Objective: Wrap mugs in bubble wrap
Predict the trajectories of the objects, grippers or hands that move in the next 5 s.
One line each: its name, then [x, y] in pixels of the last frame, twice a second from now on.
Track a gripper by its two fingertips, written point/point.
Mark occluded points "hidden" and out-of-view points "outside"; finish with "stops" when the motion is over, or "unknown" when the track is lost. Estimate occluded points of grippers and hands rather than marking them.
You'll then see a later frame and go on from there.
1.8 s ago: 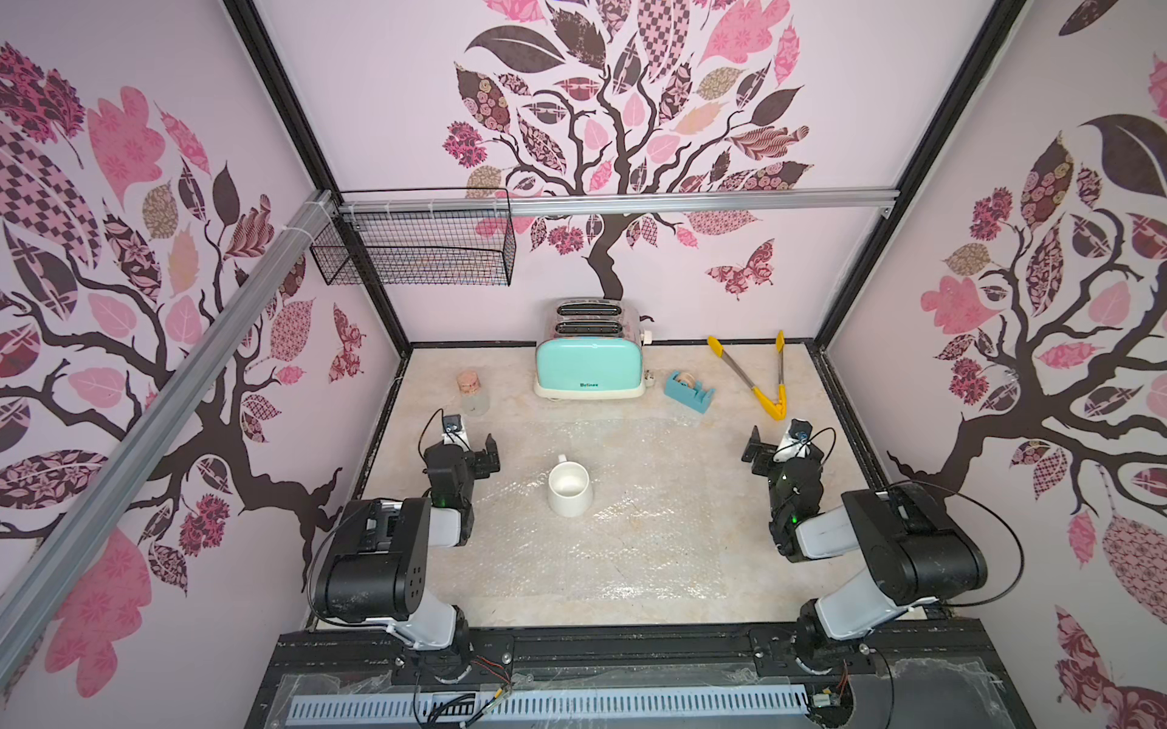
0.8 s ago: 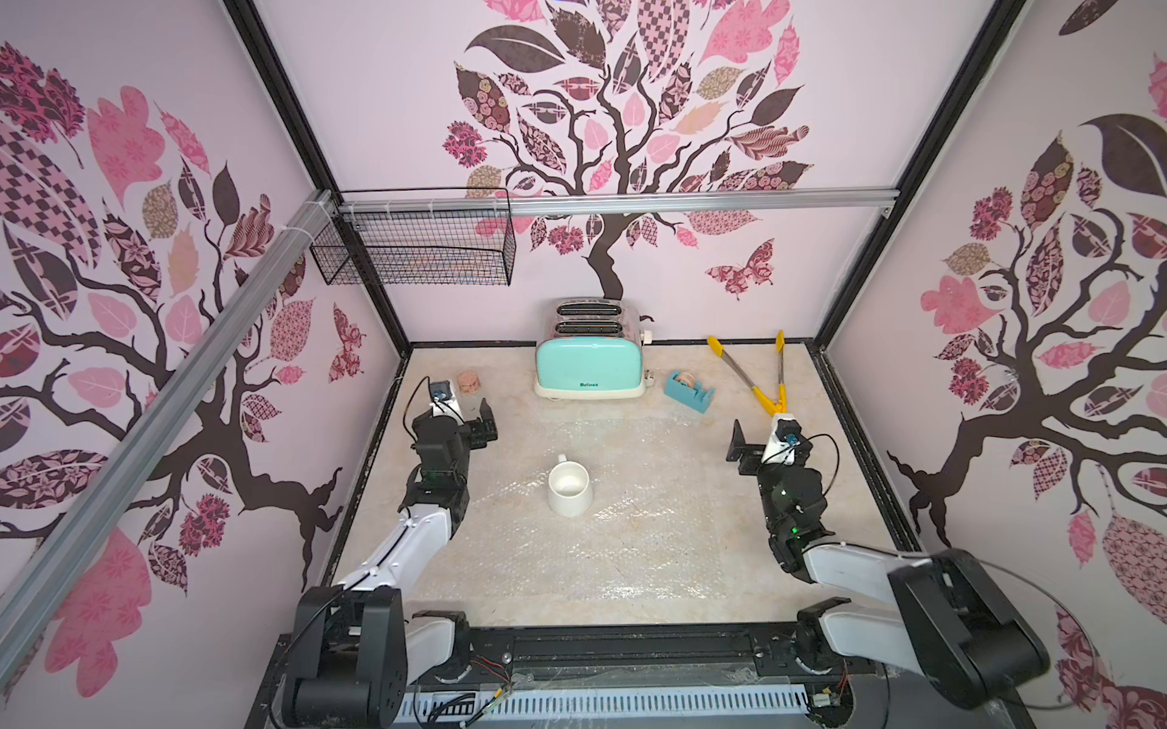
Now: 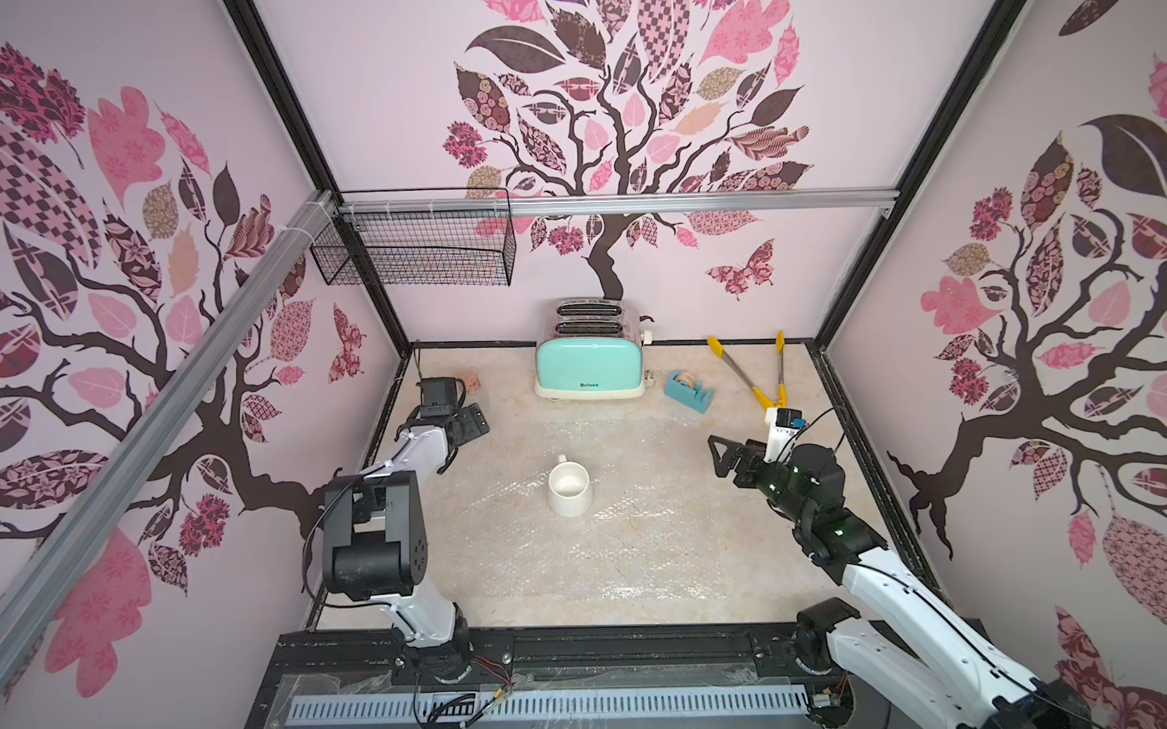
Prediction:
robot's left gripper: [438, 438]/[475, 420] [450, 446]/[479, 431] [456, 434]/[477, 424] [453, 440]/[478, 428] [430, 441]/[463, 421] [460, 431]/[468, 426] [492, 412]/[492, 412] [581, 435]/[581, 435] [627, 489]/[627, 490] [619, 525]/[620, 525] [615, 529]/[615, 529]
robot's right gripper: [710, 438]/[745, 442] [695, 450]/[728, 453] [690, 452]/[722, 454] [688, 454]/[719, 456] [681, 458]/[710, 460] [677, 456]/[705, 458] [679, 458]/[707, 462] [699, 478]/[735, 495] [709, 525]/[747, 548] [698, 556]/[737, 578] [697, 579]/[735, 600]

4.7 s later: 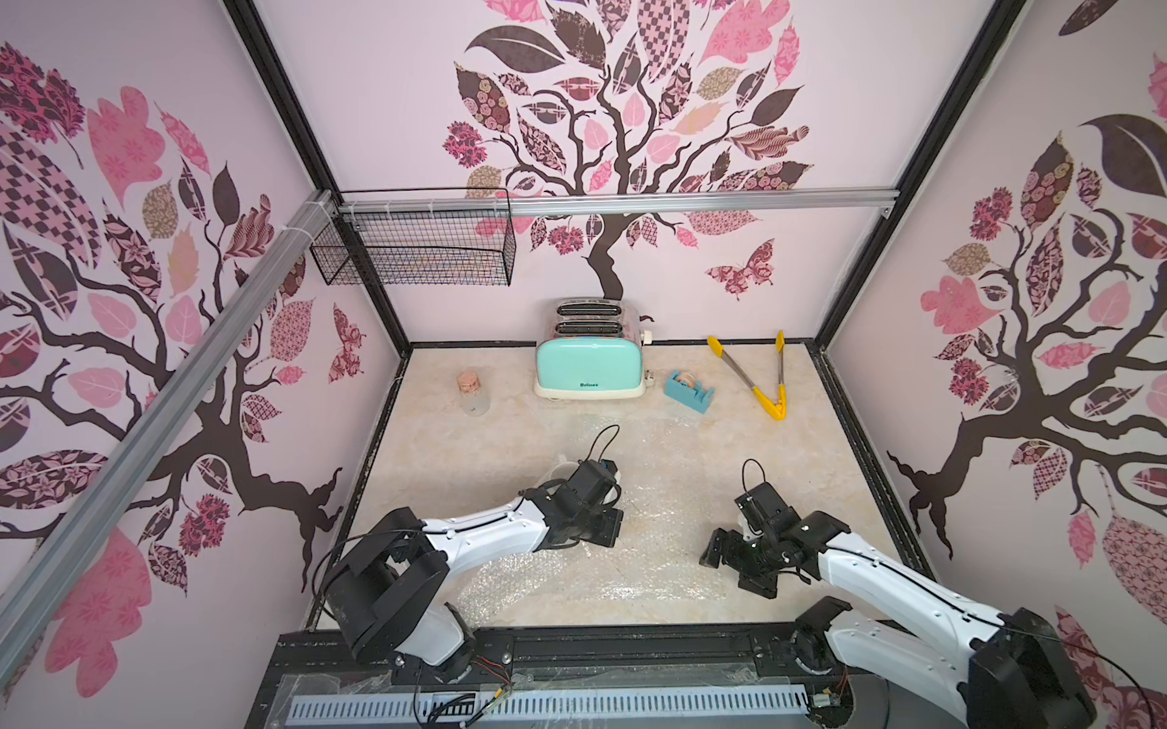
clear bubble wrap sheet: [593, 521] [593, 521] [593, 521] [591, 518] [587, 517] [577, 514] [568, 512] stops
robot's left gripper: [616, 529]/[616, 529] [616, 528]/[616, 529] [617, 528]/[618, 529] [608, 521]/[634, 530] [546, 454]/[590, 452] [545, 455]/[581, 449] [558, 467]/[594, 464] [546, 451]/[582, 445] [528, 466]/[540, 460] [548, 471]/[558, 468] [524, 472]/[551, 462]
robot's right gripper: [701, 563]/[738, 585] [690, 574]/[718, 592] [697, 570]/[698, 570] [686, 549]/[687, 549] [686, 548]/[687, 548] [656, 516]/[657, 517] [617, 486]/[618, 486] [598, 470]/[599, 470] [587, 464]/[589, 464] [577, 455]/[578, 455] [580, 449]/[581, 449]

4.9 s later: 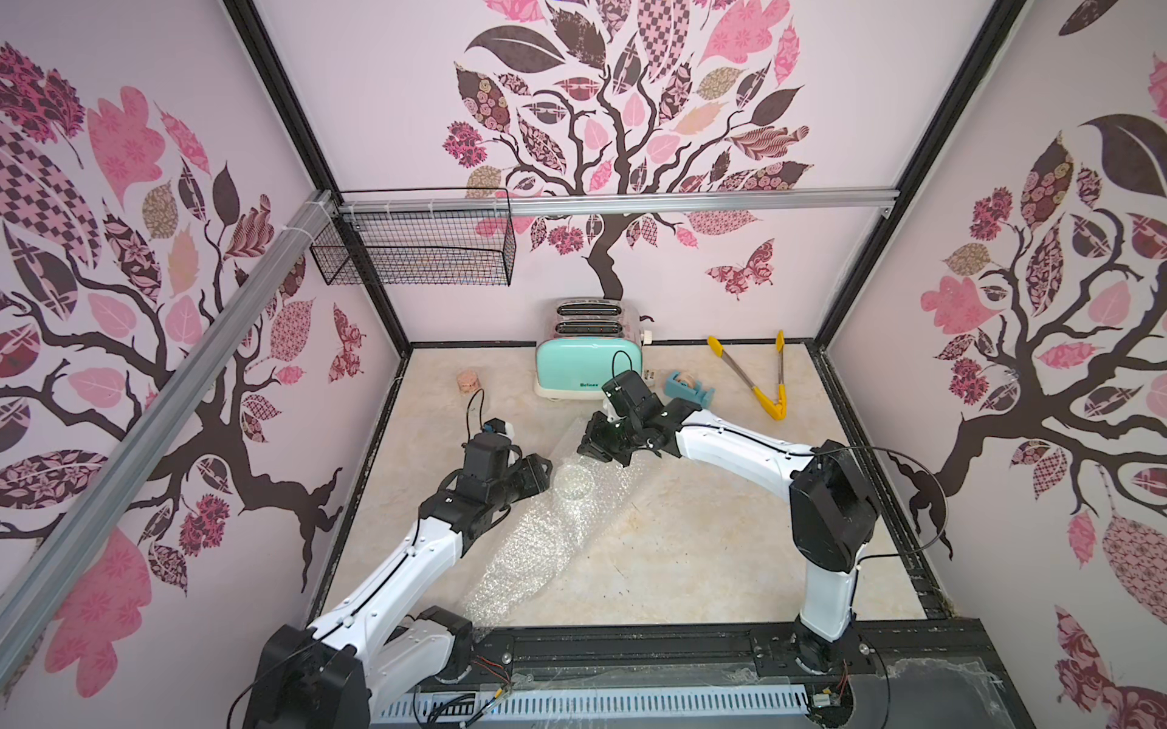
clear bubble wrap sheet: [562, 510] [563, 510] [565, 510] [565, 510] [565, 510] [565, 510] [565, 510] [565, 510] [566, 509] [571, 498] [581, 484]
robot's left gripper: [530, 473]/[551, 466] [527, 490]/[561, 479] [536, 491]/[562, 484] [537, 491]/[562, 484] [535, 488]/[560, 482] [504, 498]/[544, 482] [454, 584]/[493, 545] [478, 601]/[508, 565] [487, 611]/[507, 590] [498, 583]/[498, 583] [519, 514]/[519, 513]
robot's right gripper: [579, 449]/[580, 449] [582, 452]/[583, 453] [565, 430]/[588, 443] [585, 442]/[605, 450] [572, 468]/[579, 471] stops

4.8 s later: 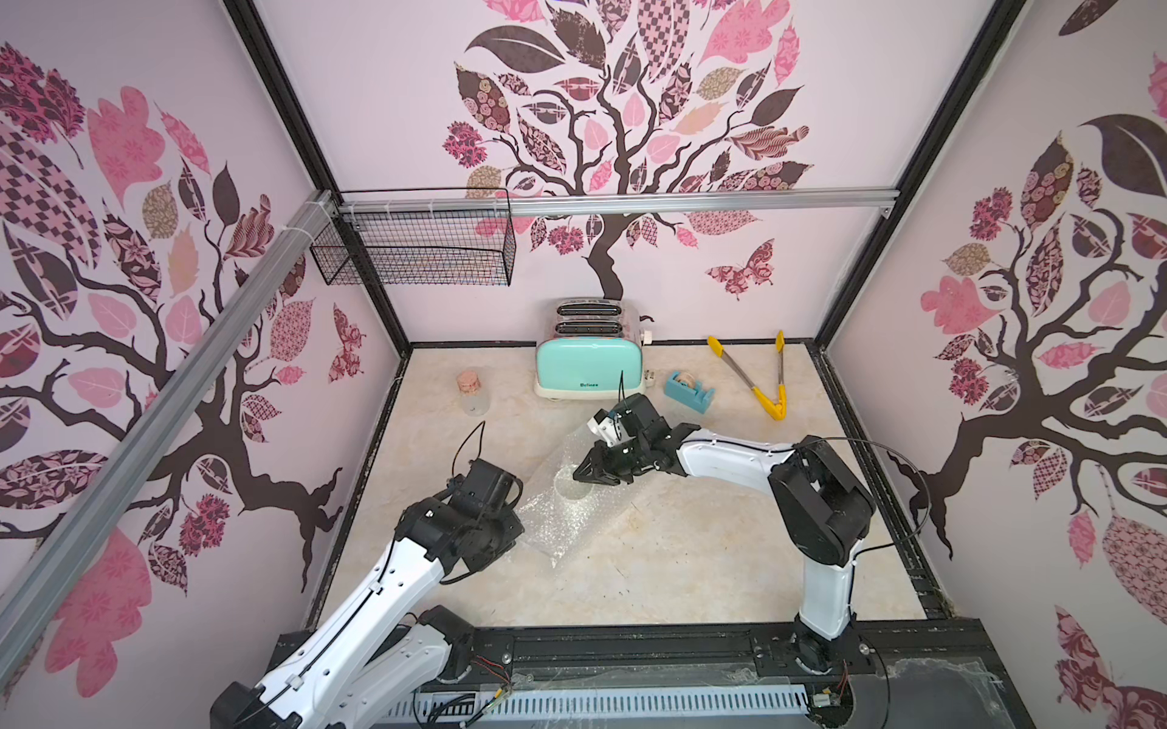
clear bubble wrap sheet: [574, 488] [591, 478] [600, 473] stops
robot's left gripper: [507, 538]/[508, 537] [562, 476]/[563, 476] [595, 453]/[596, 453] [597, 460]/[597, 460] [598, 461]/[598, 461] [597, 463]/[597, 462] [598, 475]/[599, 475] [599, 478]/[622, 469] [599, 479]/[624, 470] stops
robot's right gripper: [574, 475]/[580, 477] [574, 476]/[579, 477] [575, 471]/[580, 473] [574, 471]/[580, 475] [576, 469]/[583, 473] [581, 459]/[590, 466] [599, 434]/[609, 444] [605, 458]/[614, 466] [600, 458]/[609, 465] [593, 468]/[601, 473] [590, 471]/[591, 471]

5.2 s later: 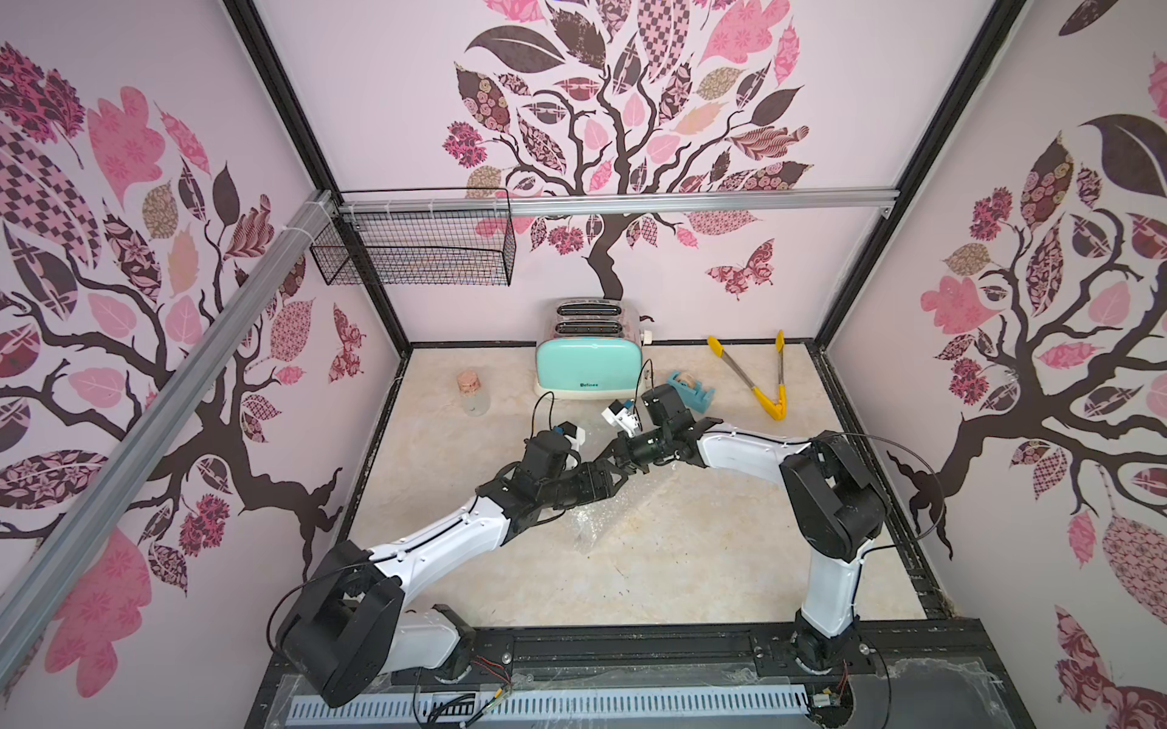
robot's left gripper: [597, 484]/[626, 475] [575, 449]/[593, 444] [580, 463]/[584, 462] [579, 477]/[583, 476] [580, 477]/[583, 477] [580, 477]/[583, 477] [580, 477]/[583, 477] [580, 477]/[583, 477] [580, 474]/[583, 473] [578, 473]/[578, 473] [558, 464]/[564, 462]
robot's right gripper: [590, 470]/[591, 470] [586, 475]/[586, 476] [589, 462]/[589, 462] [586, 460]/[596, 463] [654, 428]/[674, 442] [685, 445]/[700, 460] [664, 444]/[669, 449] [649, 422]/[650, 423] [591, 463]/[592, 463] [585, 488]/[585, 488] [586, 496]/[587, 496]

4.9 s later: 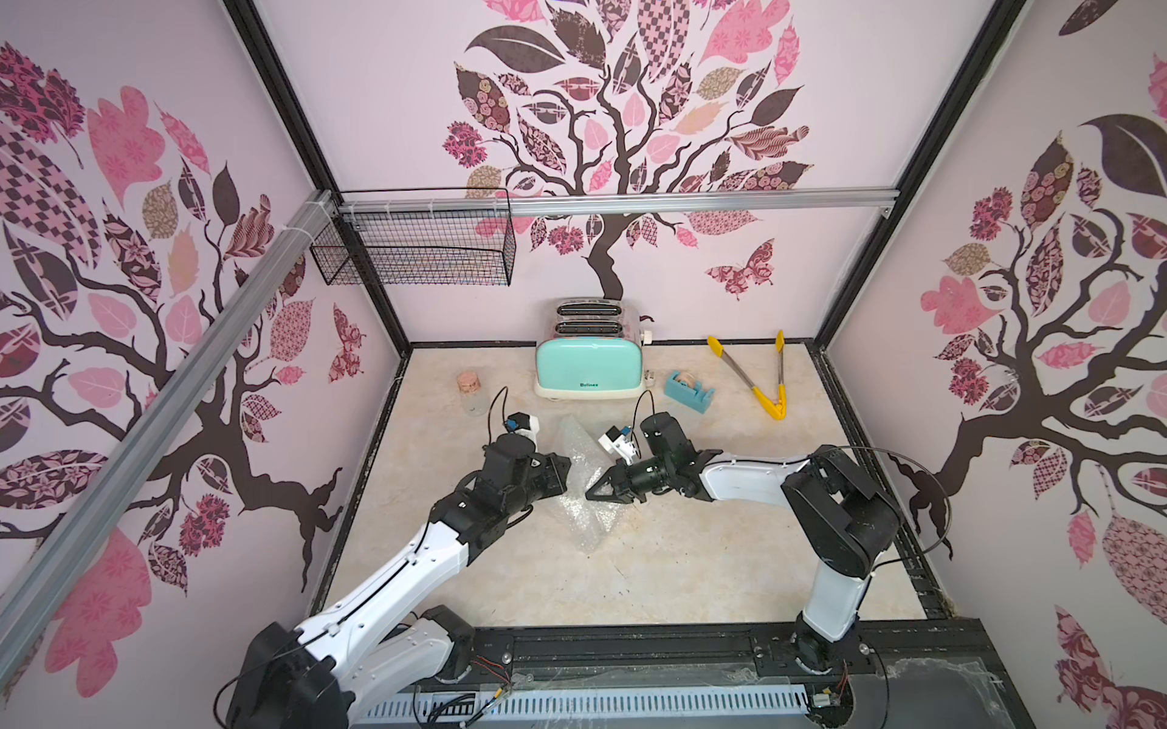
robot's left gripper: [564, 464]/[570, 462] [548, 497]/[556, 495] [555, 494]/[563, 492] [555, 488]/[565, 485] [552, 434]/[569, 430] [561, 436]/[576, 432] [546, 475]/[555, 472] [532, 470]/[542, 466] [571, 468]/[576, 466] [554, 492]/[560, 490] [550, 493]/[556, 491]
robot's right gripper: [587, 497]/[587, 497] [586, 495]/[587, 495] [581, 489]/[582, 489] [574, 495]/[575, 495] [573, 495]/[576, 495] [561, 492]/[574, 494] [559, 492]/[574, 493] [559, 491]/[574, 492] [560, 491]/[574, 493] [559, 491]/[574, 493] [565, 474]/[577, 479]

